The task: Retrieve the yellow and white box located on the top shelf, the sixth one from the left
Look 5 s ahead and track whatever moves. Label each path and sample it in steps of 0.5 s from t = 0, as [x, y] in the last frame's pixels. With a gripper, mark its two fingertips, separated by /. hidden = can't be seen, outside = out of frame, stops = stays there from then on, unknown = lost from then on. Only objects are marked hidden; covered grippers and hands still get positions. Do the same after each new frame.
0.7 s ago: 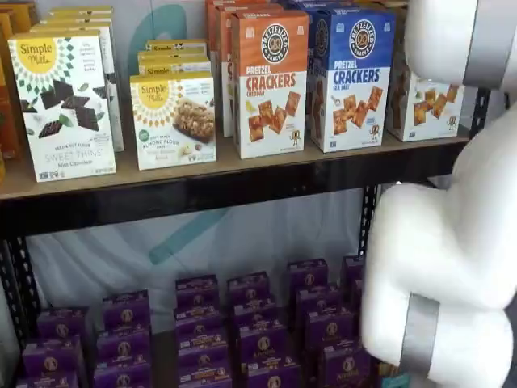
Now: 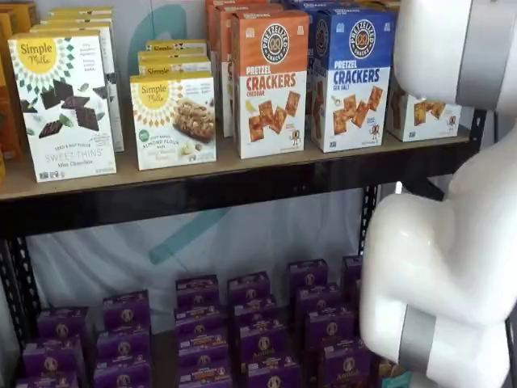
robot gripper: [432, 80]/[502, 75] [431, 81]/[503, 76] [430, 82]/[504, 77] [421, 74]/[494, 70] [410, 65]/[480, 61] [406, 60]/[472, 57] [405, 58]/[469, 54] [405, 57]/[468, 53] stops

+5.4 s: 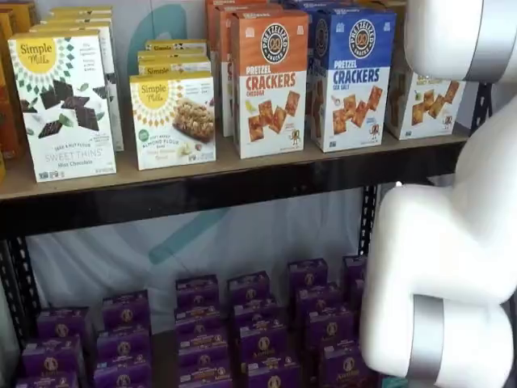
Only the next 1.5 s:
yellow and white cracker box: [428, 72] [438, 74] [457, 82] [469, 100]
robot gripper: [407, 57]/[464, 53] [416, 58]/[474, 55] [432, 66]/[494, 63] [440, 82]/[507, 78]

